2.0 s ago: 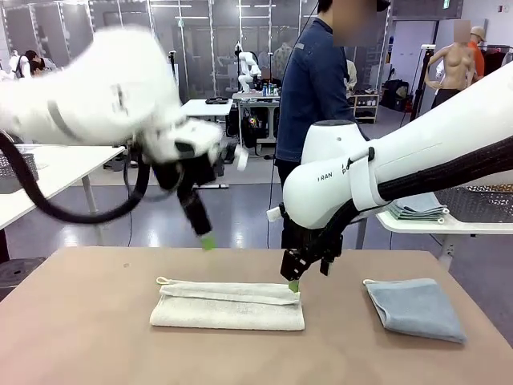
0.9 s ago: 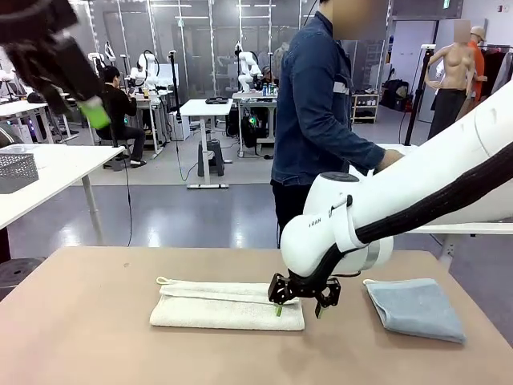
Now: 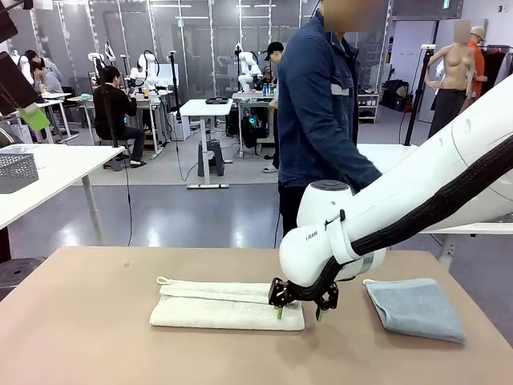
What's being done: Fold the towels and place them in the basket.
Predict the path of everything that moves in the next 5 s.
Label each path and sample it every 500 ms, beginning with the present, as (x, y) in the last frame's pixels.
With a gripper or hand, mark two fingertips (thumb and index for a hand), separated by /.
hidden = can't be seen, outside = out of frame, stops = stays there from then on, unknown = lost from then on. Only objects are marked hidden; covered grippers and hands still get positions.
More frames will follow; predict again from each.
white towel: (228, 306) (229, 306) (230, 306) (231, 306) (235, 306) (258, 308) (283, 310) (281, 310) (277, 313) (274, 315) (272, 317)
stack of green towels: hidden hidden hidden hidden (416, 206) (416, 206) (415, 205) (414, 202) (409, 200) (406, 193) (409, 184)
dark perforated basket: (480, 199) (480, 199) (480, 199) (480, 199) (477, 197) (461, 187) (432, 172) (402, 164) hidden hidden hidden
hand on the left: outside outside outside (286, 209)/(279, 214) (288, 205)/(283, 211) (289, 203)/(285, 209) outside (428, 207)/(426, 218) (418, 204)/(416, 215) (414, 191)/(411, 201) outside
robot's right gripper: (317, 320)/(280, 316) (317, 316)/(281, 312) (299, 323)/(291, 322) (292, 318)/(292, 318) (293, 317)/(291, 317) (321, 299)/(318, 299) (341, 264)/(338, 265) (304, 264)/(302, 265) (281, 275)/(279, 277) (265, 299)/(263, 301) (268, 296)/(239, 311)

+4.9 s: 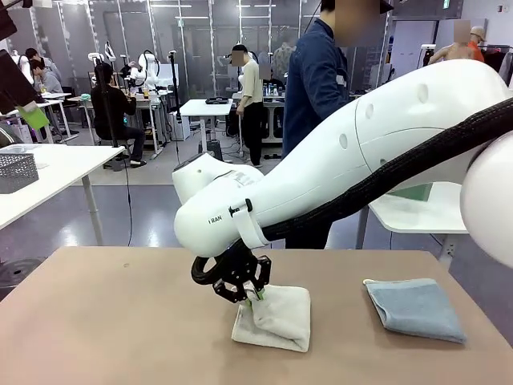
white towel: (273, 317) (271, 317) (270, 318) (270, 318) (270, 318) (270, 318) (270, 318) (270, 318) (269, 317) (266, 317) (262, 316)
stack of green towels: (409, 184) hidden hidden (409, 135) hidden hidden hidden (392, 164) stops
hand on the left: outside outside outside (414, 122)/(415, 130) outside outside outside (383, 175)/(380, 187) (305, 210)/(296, 217) (311, 210)/(304, 216) (316, 211)/(311, 216)
hand on the right: outside outside outside outside outside outside outside (383, 145)/(393, 144) (373, 147)/(381, 147) (357, 160)/(361, 162) (340, 173)/(342, 177)
robot's right gripper: (267, 298)/(244, 311) (263, 294)/(233, 307) (289, 292)/(249, 295) (320, 301)/(281, 296) (313, 300)/(274, 296) (314, 300)/(274, 296) (339, 302)/(301, 284) (343, 313)/(314, 288) (321, 327)/(293, 304) (315, 334)/(287, 311) (287, 323)/(286, 322)

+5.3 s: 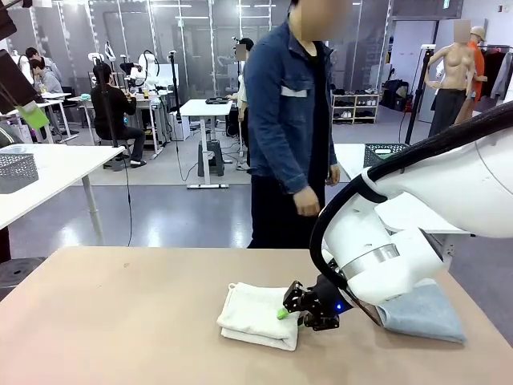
white towel: (260, 315) (259, 315) (267, 312) (313, 298) (364, 281) (394, 286) (407, 296) (411, 311) stops
hand on the left: (320, 211)/(315, 216) (253, 214)/(250, 220) (219, 214)/(216, 220) (230, 212)/(227, 218) (246, 212)/(243, 219) (250, 212)/(247, 219) (246, 212)/(242, 218) (239, 212)/(236, 219) (235, 213)/(232, 220) (228, 214)/(227, 220) (229, 218)/(226, 225)
hand on the right: (330, 181)/(330, 186) (313, 193)/(312, 198) (307, 207)/(307, 212) (321, 210)/(321, 216) (332, 214)/(332, 220) (336, 216)/(336, 222) (333, 216)/(332, 223) (324, 215)/(324, 220) (318, 213)/(318, 218) (311, 212)/(311, 218) (323, 219)/(324, 224)
robot's right gripper: (288, 326)/(282, 320) (285, 325)/(283, 324) (285, 326)/(283, 324) (324, 300)/(323, 300) (378, 264)/(377, 264) (414, 272)/(412, 272) (447, 277)/(421, 282) (454, 276)/(425, 283) (454, 277)/(425, 284) (455, 276)/(425, 284) (457, 262)/(428, 271)

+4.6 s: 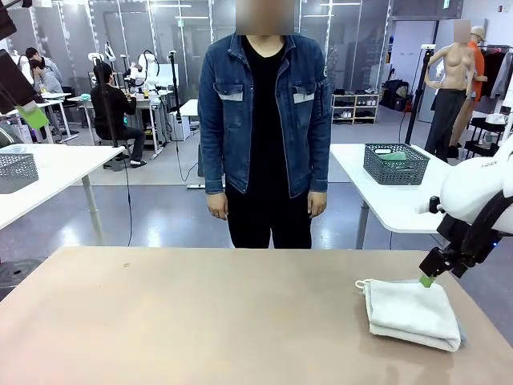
white towel: (411, 314) (411, 314) (411, 314) (409, 310) (402, 276) (396, 241) (402, 135) (398, 158) stops
blue towel: (415, 310) (415, 310) (415, 310) (415, 310) (412, 279) (408, 248) (407, 140) (398, 164) stops
hand on the left: (227, 214)/(225, 221) (229, 219)/(226, 226) (270, 228)/(268, 236) (253, 209)/(249, 216) (250, 212)/(246, 219) (246, 216)/(242, 223) (281, 238)/(275, 243) (321, 217)/(315, 221) (337, 210)/(328, 216) (351, 209)/(341, 214) (347, 213)/(337, 218)
hand on the right: (309, 212)/(310, 217) (326, 221)/(327, 226) (384, 235)/(390, 244) (430, 294)/(443, 298) (421, 257)/(432, 261) (411, 220)/(422, 225) (380, 130)/(402, 120) (382, 151)/(394, 152) (385, 147)/(394, 145) (365, 140)/(371, 136) outside
robot's right gripper: (455, 276)/(425, 284) (464, 247)/(434, 258) (511, 173)/(480, 190) outside/(490, 142) outside/(482, 152) outside/(483, 149) stops

